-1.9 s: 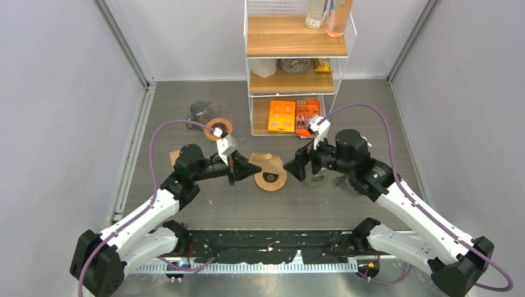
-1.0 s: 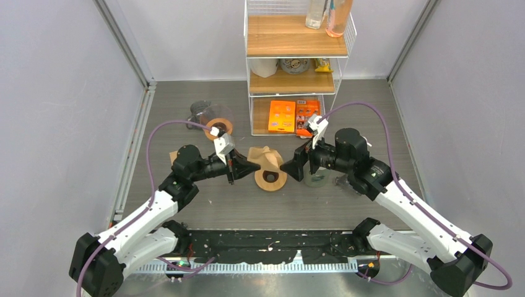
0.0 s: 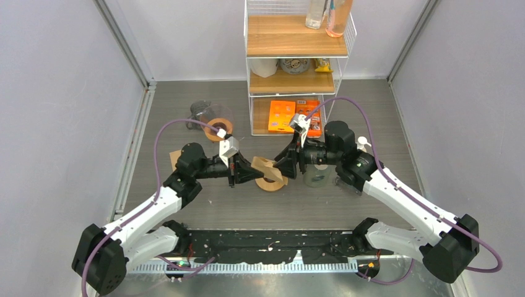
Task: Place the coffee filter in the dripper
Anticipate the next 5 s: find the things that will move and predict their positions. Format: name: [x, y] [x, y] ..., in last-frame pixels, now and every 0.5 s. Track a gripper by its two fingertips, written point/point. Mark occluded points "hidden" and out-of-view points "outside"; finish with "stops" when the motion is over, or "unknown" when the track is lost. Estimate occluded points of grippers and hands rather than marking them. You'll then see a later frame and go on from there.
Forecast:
brown paper coffee filter: [269, 170] [272, 160] [276, 149] [283, 138] [286, 132] [285, 134] [284, 135] [282, 135] [281, 135] [278, 138] [274, 134]
robot's left gripper: [264, 173]/[264, 174] [264, 166]/[266, 175] [252, 136]/[267, 148] [264, 126]/[282, 129] [263, 124]/[285, 124] [257, 126]/[280, 125] [270, 125]/[282, 125] [274, 131]/[275, 131] [274, 136]/[275, 136] [267, 133]/[268, 133] [263, 130]/[264, 130]
robot's right gripper: [270, 170]/[275, 159] [272, 165]/[272, 164] [283, 139]/[284, 139] [289, 134]/[289, 134] [288, 133]/[289, 133] [289, 130]/[289, 130] [285, 127]/[286, 127] [291, 128]/[292, 128] [294, 125]/[295, 125] [290, 130]/[291, 129] [278, 134]/[291, 129]

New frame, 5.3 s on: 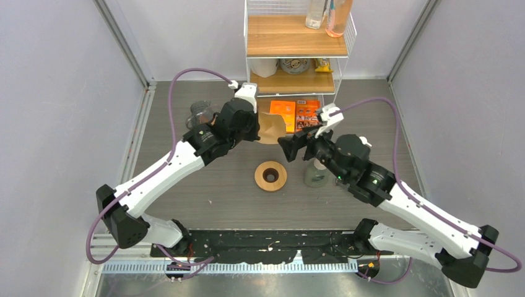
brown paper coffee filter: [271, 128] [235, 114] [223, 120] [222, 120] [220, 120] stops
robot's left gripper: [258, 125]/[258, 125] [218, 113]/[219, 113] [212, 123]/[213, 123] [209, 126]/[216, 125] [195, 119]/[220, 113] [206, 109]/[230, 106] [216, 113]/[220, 112] [217, 120]/[219, 120] [218, 124]/[220, 124] stops
robot's right gripper: [280, 138]/[303, 128] [300, 132]/[324, 128] [302, 133]/[325, 131] stops

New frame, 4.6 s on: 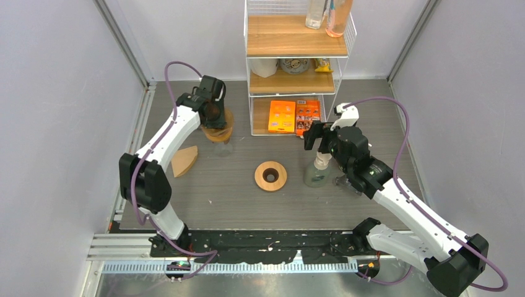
robot's left gripper: [219, 126]/[222, 126] [219, 127]/[223, 127] [218, 124]/[225, 123] [204, 114]/[228, 112] [209, 124]/[231, 132] [231, 143]/[243, 162] [228, 147]/[241, 167] [227, 147]/[241, 167] [226, 146]/[240, 166] [224, 145]/[240, 164] [222, 144]/[239, 158]
robot's right gripper: [305, 132]/[329, 131] [304, 133]/[328, 132] [304, 133]/[328, 132] [304, 133]/[328, 132] [306, 134]/[330, 131] [268, 144]/[287, 127] [264, 170]/[280, 155] [271, 174]/[288, 161] [272, 176]/[286, 166] [274, 174]/[283, 168] [275, 164]/[284, 159]

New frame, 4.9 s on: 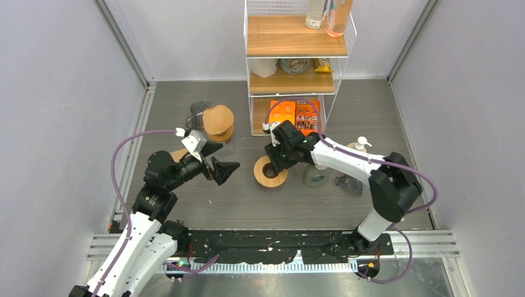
wooden ring holder: [271, 171] [275, 162] [278, 159] [279, 157] [277, 156] [276, 155] [276, 155] [275, 154] [270, 144] [242, 111] [199, 89]
robot's left gripper: [223, 145]/[239, 162] [229, 140]/[245, 149] [243, 144]/[264, 149] [255, 151]/[272, 155] [259, 148]/[274, 150] [261, 148]/[276, 151] [263, 148]/[274, 151] [262, 147]/[273, 150] [257, 141]/[267, 143] [238, 114]/[249, 115] [185, 88]/[195, 84]
robot's right gripper: [274, 169]/[283, 163] [278, 161]/[289, 157] [283, 159]/[294, 155] [283, 156]/[294, 153] [281, 155]/[292, 152] [281, 154]/[292, 151] [282, 153]/[293, 150] [281, 150]/[297, 146] [291, 142]/[314, 138] [331, 134]/[359, 136] [343, 131]/[371, 137]

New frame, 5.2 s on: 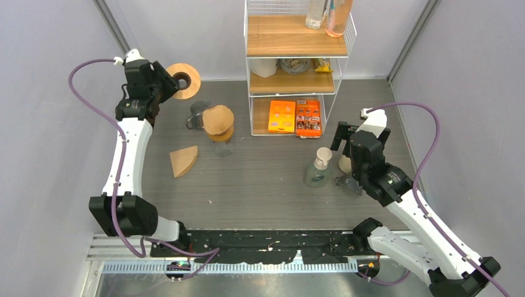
wooden ring holder: [182, 81] [182, 92] [190, 93] [196, 96] [199, 101] stops
robot's left gripper: [168, 88]/[177, 82] [172, 102]/[178, 94] [181, 98]/[187, 91] [186, 99]/[193, 95] [189, 106]/[197, 102] [186, 110]/[201, 101] [176, 107]/[195, 96] [164, 150]/[183, 134] [163, 162]/[180, 144] [165, 159]/[182, 142] [166, 157]/[183, 141]
robot's right gripper: [339, 133]/[367, 138] [339, 134]/[367, 139] [337, 135]/[365, 139] [337, 136]/[364, 139] [338, 136]/[365, 140] [339, 136]/[366, 140] [338, 134]/[365, 138] [335, 131]/[362, 135] [342, 146]/[368, 154] [340, 167]/[363, 177] [344, 172]/[357, 179]

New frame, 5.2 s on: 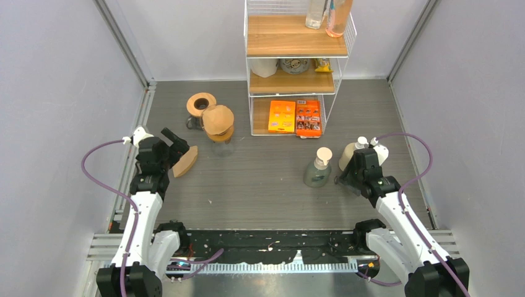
smoky ribbed cone dripper: [349, 184] [354, 184] [360, 169] [350, 125] [306, 114] [276, 146] [271, 161] [272, 161] [273, 159] [273, 157] [270, 155]
robot's left gripper: [167, 157]/[183, 141] [168, 158]/[185, 141] [171, 156]/[187, 140] [172, 157]/[188, 141] [177, 151]/[193, 137] [193, 136]/[208, 130] [243, 136]/[258, 137] [251, 143]/[268, 147] [263, 150]/[271, 154] [270, 151]/[270, 151] [265, 147]/[266, 148]
robot's right gripper: [345, 173]/[356, 179] [347, 175]/[350, 177] [355, 164]/[357, 165] [360, 128]/[362, 128] [291, 118]/[293, 116] [279, 161]/[278, 159] [282, 175]/[280, 174] [283, 173]/[281, 172] [282, 171]/[280, 169] [284, 171]/[275, 163] [288, 172]/[270, 154]

